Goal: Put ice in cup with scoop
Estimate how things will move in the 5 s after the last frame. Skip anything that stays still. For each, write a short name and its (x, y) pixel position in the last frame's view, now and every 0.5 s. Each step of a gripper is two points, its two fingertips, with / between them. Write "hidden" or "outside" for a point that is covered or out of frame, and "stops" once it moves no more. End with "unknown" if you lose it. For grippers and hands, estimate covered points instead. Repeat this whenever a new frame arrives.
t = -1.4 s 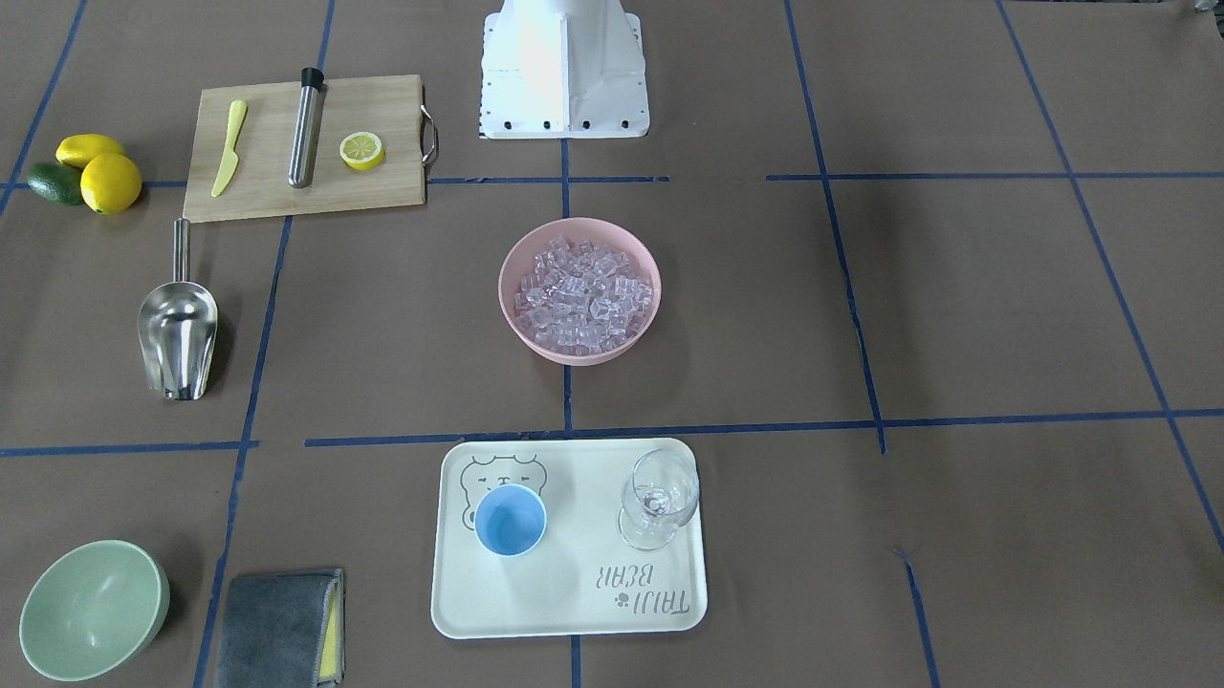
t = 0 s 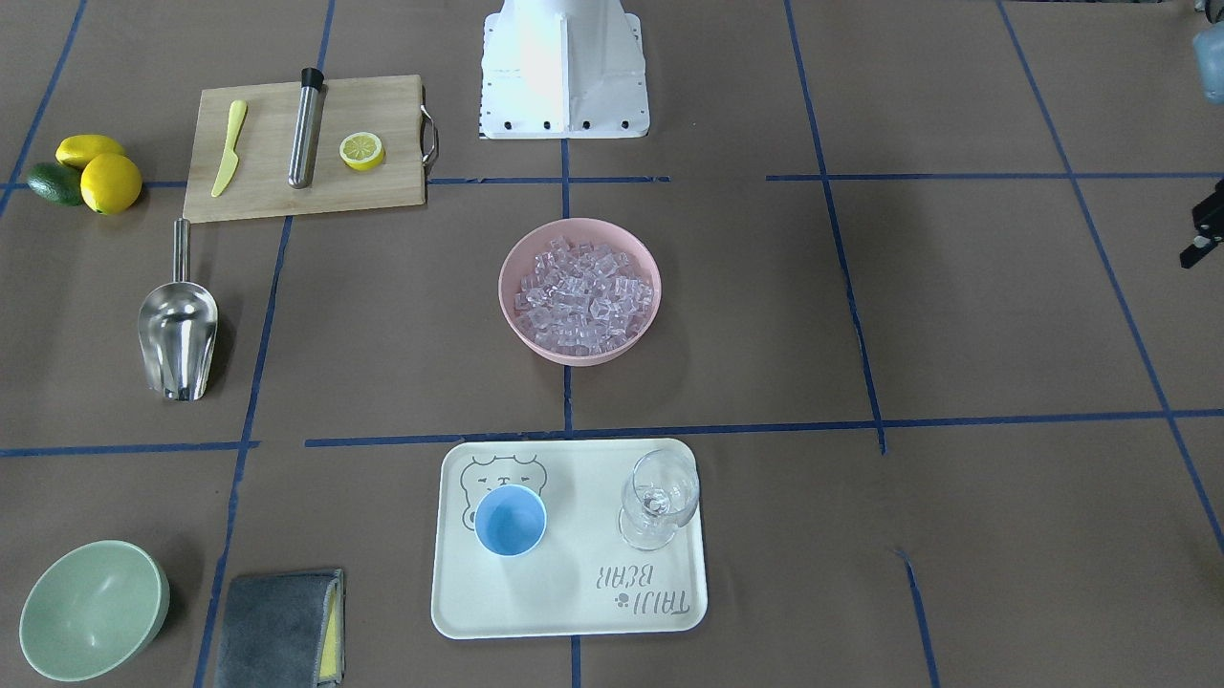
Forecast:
robot's left gripper: outside/(1192, 263) (1073, 302)/(1010, 250) (922, 323)/(886, 262) (872, 320)/(848, 257) (823, 316)/(805, 252) (809, 315)/(793, 251) stops
robot's right gripper: outside outside outside (24, 295)/outside (106, 277)/(32, 282) (171, 257)/(98, 264) (211, 256)/(141, 264) (216, 259)/(155, 266) (209, 262)/(169, 267) (207, 258)/(192, 260) (216, 261)/(199, 265)

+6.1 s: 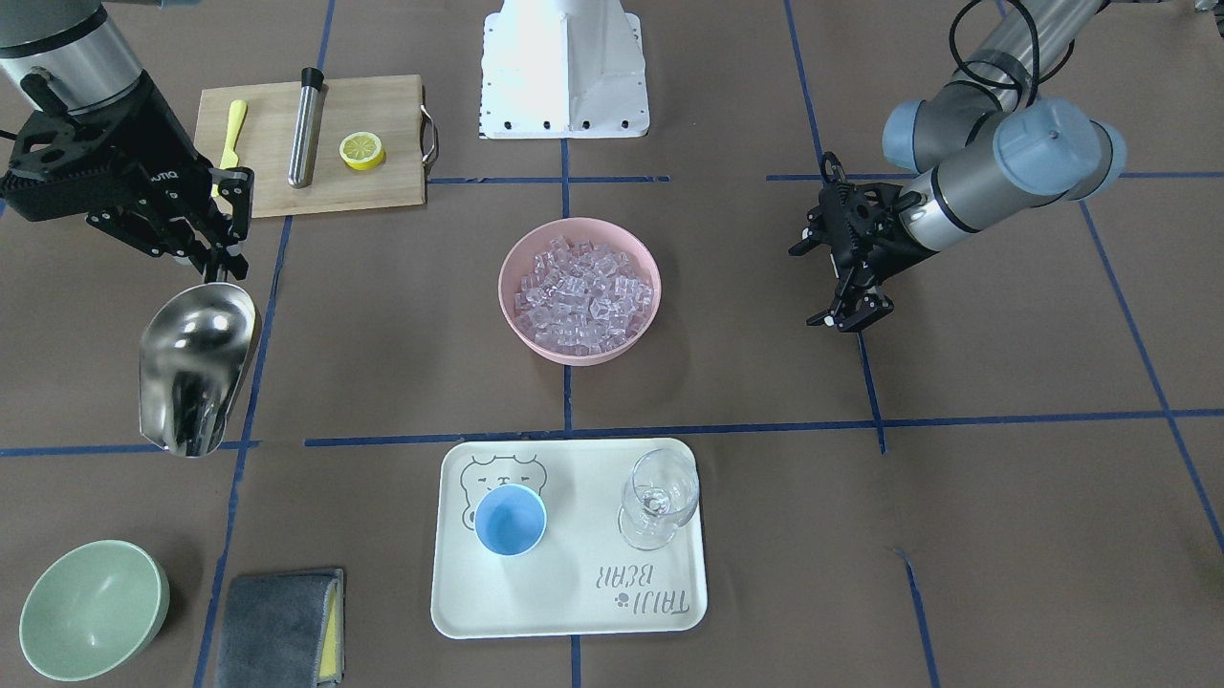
metal scoop: (199, 346) (237, 323) (276, 300) (306, 278) (327, 259) (353, 244) (388, 244) (423, 243) (454, 244) (470, 250) (471, 253)
robot's left gripper: (811, 321)/(795, 258) (813, 326)/(796, 263) (807, 326)/(790, 262) (796, 325)/(780, 261) (775, 316)/(763, 253) (743, 316)/(730, 255) (714, 324)/(702, 264) (706, 327)/(694, 268) stops
robot's right gripper: (244, 276)/(223, 280) (234, 279)/(213, 286) (217, 269)/(199, 281) (252, 243)/(240, 257) (267, 224)/(256, 237) (259, 216)/(249, 230) (298, 207)/(291, 221) (341, 211)/(335, 225) (379, 223)/(376, 238) (397, 226)/(396, 242) (398, 227)/(398, 242)

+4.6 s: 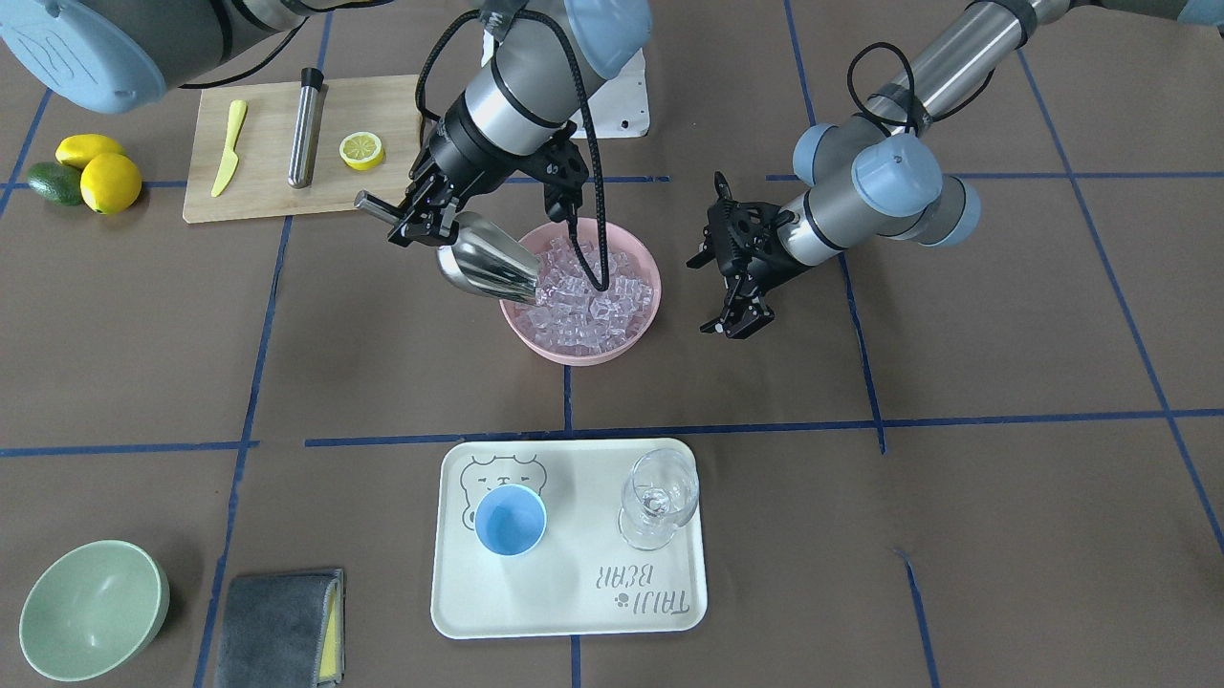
metal scoop: (472, 250) (471, 254) (474, 254) (479, 254) (482, 257) (484, 260) (492, 266) (501, 278) (501, 284) (501, 290) (501, 296)
pink bowl of ice: (579, 290) (579, 290) (579, 290) (579, 290) (579, 290) (579, 290) (578, 291) (573, 293) (568, 295) (562, 298) (557, 300)
robot's left gripper: (705, 329)/(693, 270) (708, 332)/(696, 274) (703, 330)/(691, 272) (690, 323)/(680, 265) (662, 314)/(652, 256) (656, 324)/(643, 266) stops
robot's right gripper: (398, 226)/(397, 241) (399, 228)/(399, 243) (410, 229)/(411, 244) (416, 227)/(417, 242) (417, 228)/(418, 242) (423, 235)/(424, 249) (431, 246)/(432, 260) (429, 262)/(431, 275) (429, 267)/(430, 280) (437, 287)/(438, 300) (441, 304)/(441, 317)

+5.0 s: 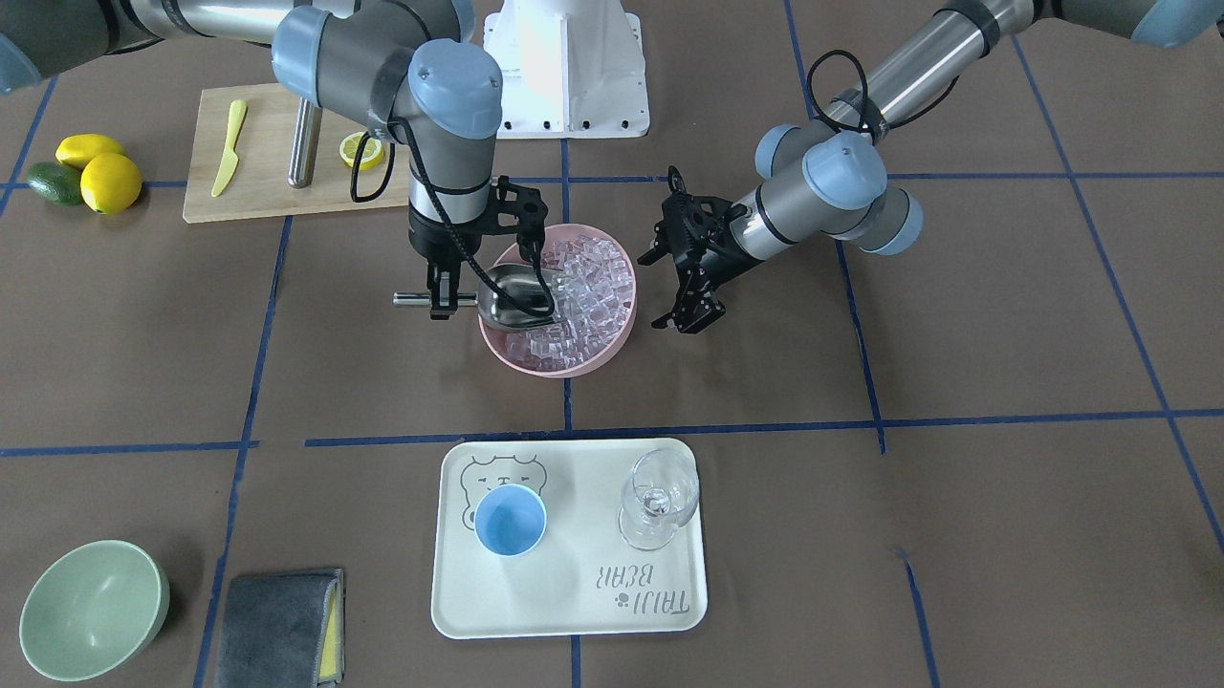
metal scoop: (501, 296) (510, 297) (518, 298) (518, 300) (510, 304) (479, 330) (430, 373) (381, 416) (386, 429) (406, 434) (422, 442)
pink bowl of ice: (557, 300) (560, 300) (563, 300) (569, 299) (578, 297) stops
clear ice cubes: (547, 298) (549, 298) (552, 298) (549, 300) (541, 304) (508, 334) (458, 383) (408, 432) (410, 445) (424, 450) (439, 458)
robot's left gripper: (656, 325)/(644, 268) (657, 326)/(644, 268) (657, 326)/(644, 269) (658, 327)/(645, 269) (669, 334)/(654, 275) (718, 350)/(694, 291) (816, 386)/(776, 329) (970, 430)/(904, 376) (1124, 421)/(1030, 375) (1208, 390)/(1101, 353) (1215, 390)/(1107, 353)
robot's right gripper: (441, 303)/(441, 316) (448, 307)/(448, 320) (448, 306)/(448, 319) (448, 307)/(448, 321) (436, 312)/(434, 327) (411, 320)/(408, 336) (357, 347)/(348, 364) (314, 384)/(301, 400) (330, 398)/(316, 413) (349, 383)/(335, 396) (364, 372)/(350, 385)

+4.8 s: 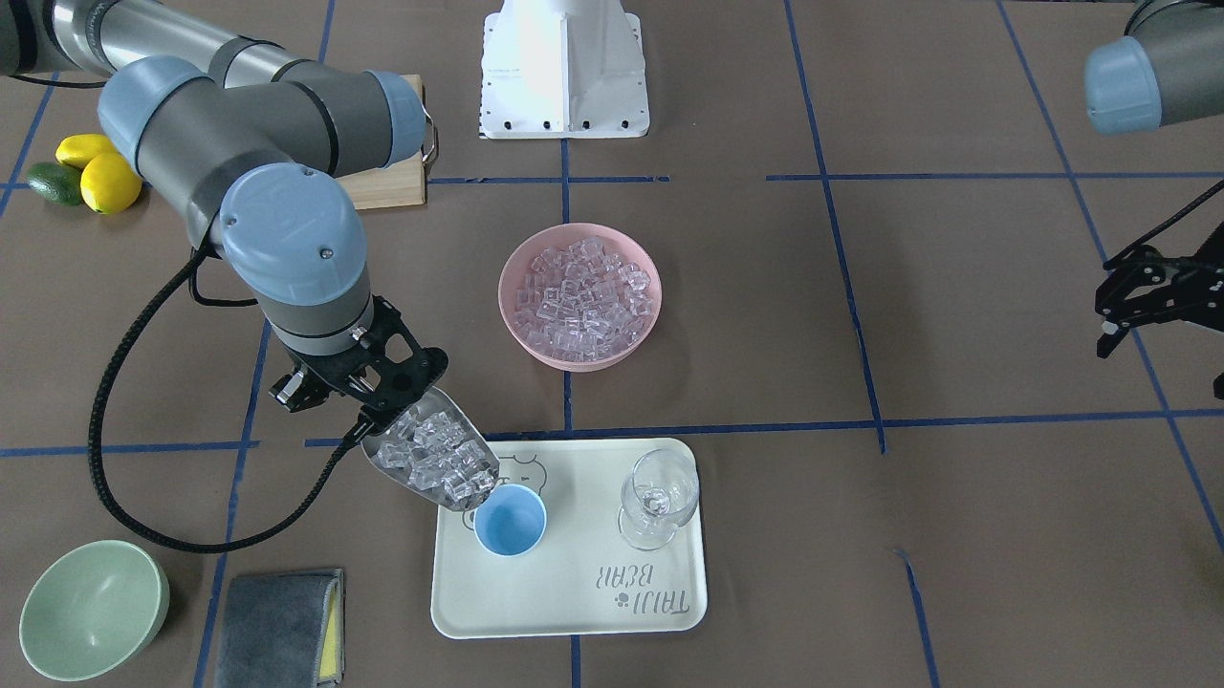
metal scoop: (419, 438) (429, 451) (440, 464) (442, 460) (442, 453) (442, 445) (435, 448) (383, 439) (255, 399) (172, 364) (150, 334)
clear ice cubes: (434, 453) (448, 468) (462, 484) (476, 496) (489, 508) (503, 519) stops
robot's right gripper: (357, 374)/(343, 387) (376, 376)/(362, 389) (378, 376)/(362, 389) (385, 380)/(370, 392) (384, 366)/(368, 378) (386, 356)/(371, 367) (385, 353)/(370, 364) (355, 352)/(337, 364) (269, 330)/(247, 338) (162, 254)/(141, 257) (118, 209)/(99, 208)

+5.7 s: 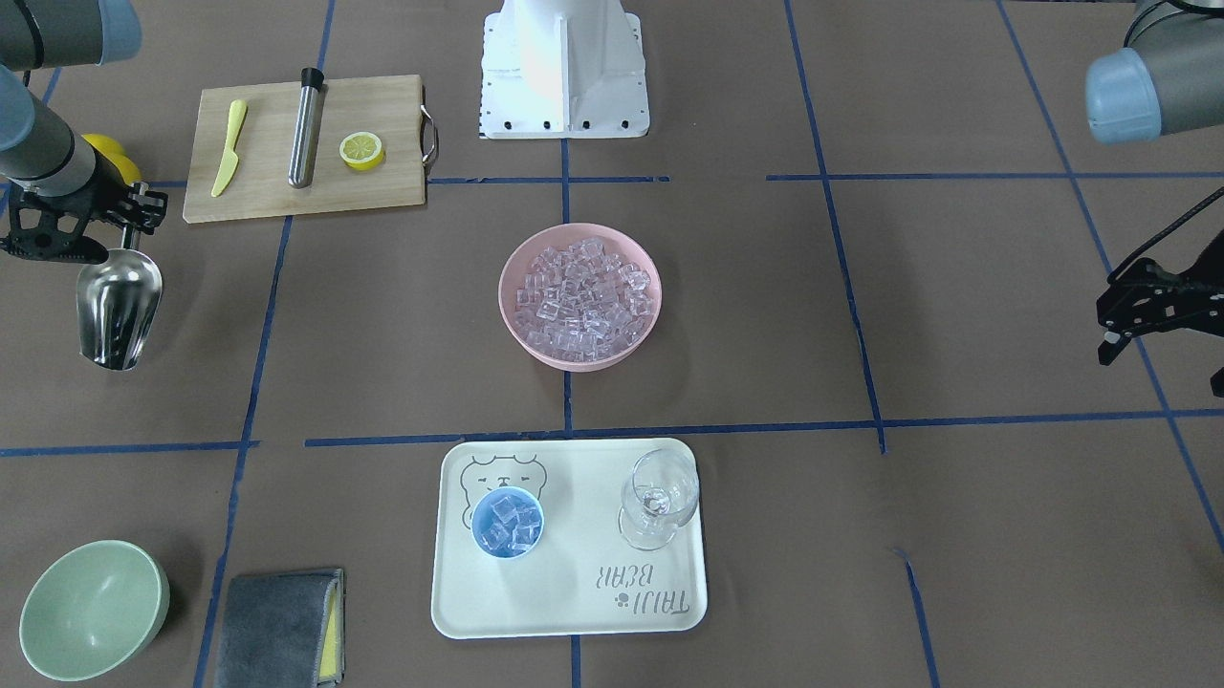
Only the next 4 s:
robot's left gripper: (1212, 387)/(1108, 359) (1211, 388)/(1107, 359) (1210, 389)/(1106, 361) (1209, 390)/(1106, 362) (1208, 390)/(1106, 362) (1213, 383)/(1111, 357) outside/(1152, 331) outside outside
robot's right gripper: (151, 228)/(135, 227) (160, 231)/(143, 230) (163, 234)/(147, 233) (174, 236)/(140, 234) (187, 232)/(114, 228) (88, 243)/(4, 244) outside outside outside

